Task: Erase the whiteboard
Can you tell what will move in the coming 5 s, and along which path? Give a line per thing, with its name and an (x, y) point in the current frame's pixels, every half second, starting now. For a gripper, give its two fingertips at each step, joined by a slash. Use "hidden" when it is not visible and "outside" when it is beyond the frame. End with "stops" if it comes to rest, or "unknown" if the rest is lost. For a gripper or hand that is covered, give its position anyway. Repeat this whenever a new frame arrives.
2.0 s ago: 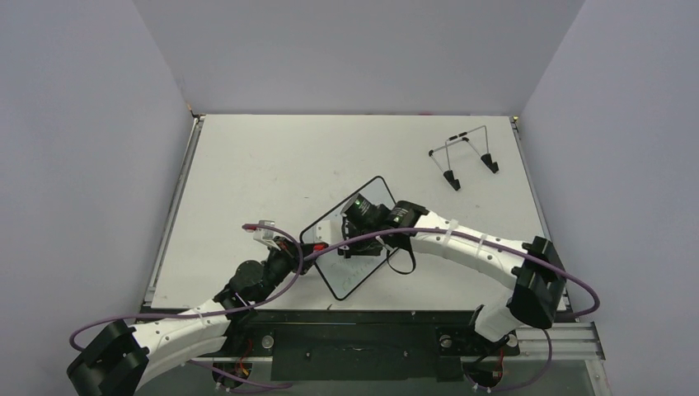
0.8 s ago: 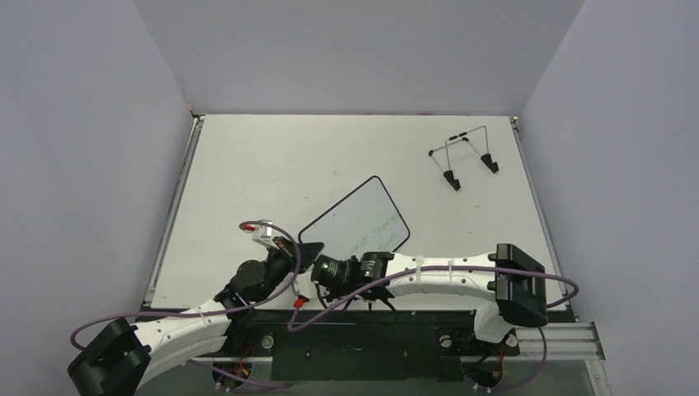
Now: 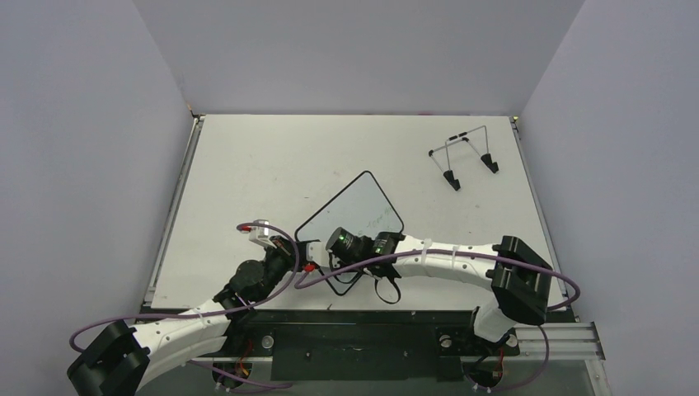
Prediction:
robot's right gripper: (357, 256)/(357, 250) (359, 251)/(359, 245) (361, 256)/(361, 250) (364, 258)/(363, 252) (364, 264)/(363, 258) (364, 259)/(364, 253) (376, 245)/(376, 239) (372, 252)/(372, 246) (376, 252)/(376, 246) (380, 246)/(380, 240) (380, 243)/(381, 237)

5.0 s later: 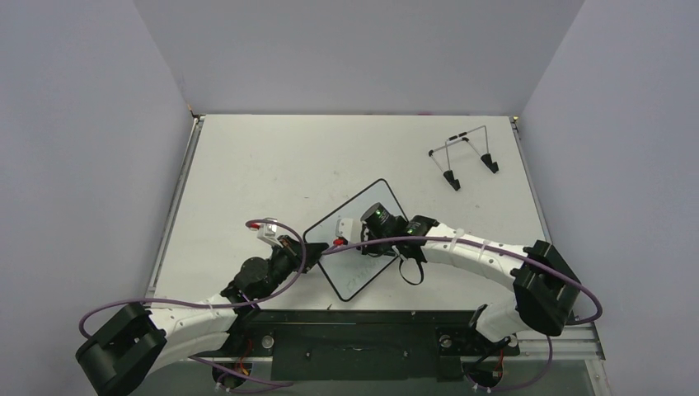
robot's right gripper: (380, 244)/(381, 238) (381, 243)/(382, 237) (378, 252)/(378, 246) (376, 258)/(375, 252) (378, 254)/(378, 248) (387, 244)/(387, 238) (391, 244)/(391, 238) (393, 245)/(393, 239) (391, 249)/(392, 243) (393, 247)/(394, 240) (395, 242)/(396, 236)

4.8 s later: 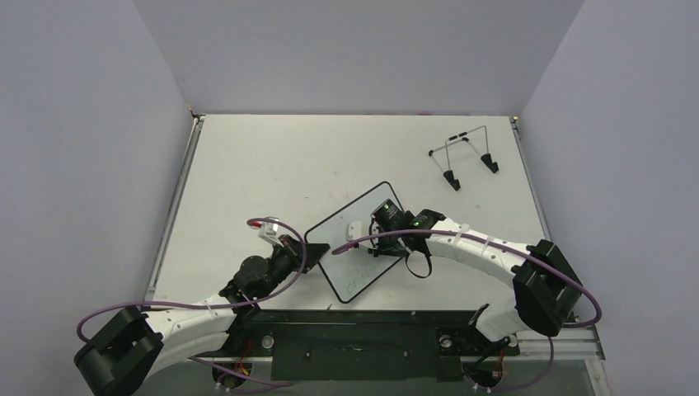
small eraser: (381, 253) (381, 256) (384, 250) (384, 250) (383, 252) (383, 255) (391, 248) (393, 241) (393, 249) (392, 246) (391, 241)
robot's right gripper: (392, 249)/(392, 243) (393, 253)/(393, 247) (396, 247)/(397, 241) (394, 248)/(394, 242) (393, 246)/(394, 240) (400, 242)/(401, 236) (402, 248)/(403, 242) (403, 243)/(403, 238) (402, 249)/(402, 243) (404, 250)/(404, 244) (404, 237)/(405, 231)

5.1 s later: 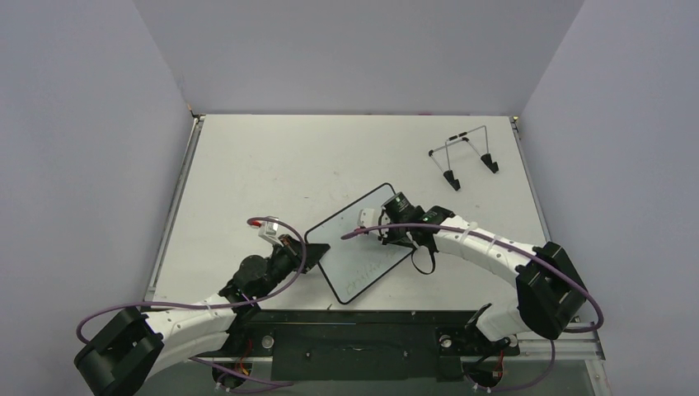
robot's right gripper: (404, 237)/(405, 231) (406, 242)/(407, 236) (408, 247)/(408, 241) (405, 246)/(406, 240) (400, 246)/(401, 240) (398, 246)/(399, 240) (399, 246)/(400, 240) (401, 251)/(401, 245) (410, 245)/(410, 239) stops

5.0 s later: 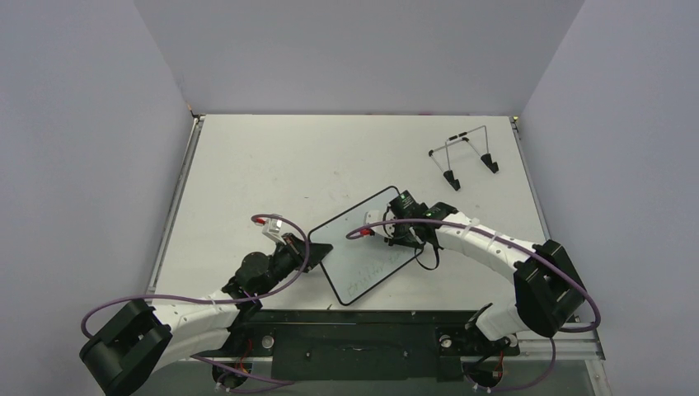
small eraser: (398, 242) (400, 238) (402, 234) (403, 233) (405, 228) (402, 237) (399, 245) (400, 239) (404, 231) stops
robot's right gripper: (410, 241)/(411, 235) (413, 239)/(413, 233) (413, 237)/(414, 231) (415, 234)/(417, 229) (409, 240)/(410, 234) (408, 246)/(409, 240) (409, 248)/(410, 242) (419, 236)/(420, 230) (415, 232)/(417, 226) (414, 235)/(416, 229) (419, 228)/(421, 222)

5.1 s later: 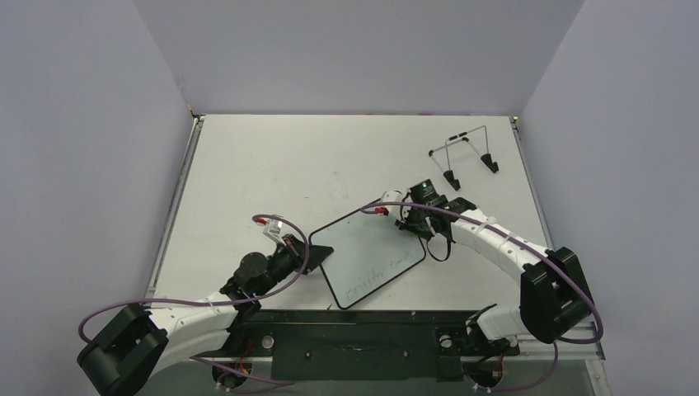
small eraser: (407, 226) (408, 232) (403, 235) (400, 246) (399, 248) (399, 247) (403, 244) (415, 241) (421, 253) (417, 249) (417, 255)
robot's right gripper: (418, 231)/(420, 225) (420, 237)/(421, 232) (417, 237)/(418, 232) (413, 245)/(414, 239) (410, 252)/(410, 246) (411, 252)/(411, 245) (415, 248)/(415, 242) (423, 232)/(424, 226) (421, 240)/(420, 235) stops

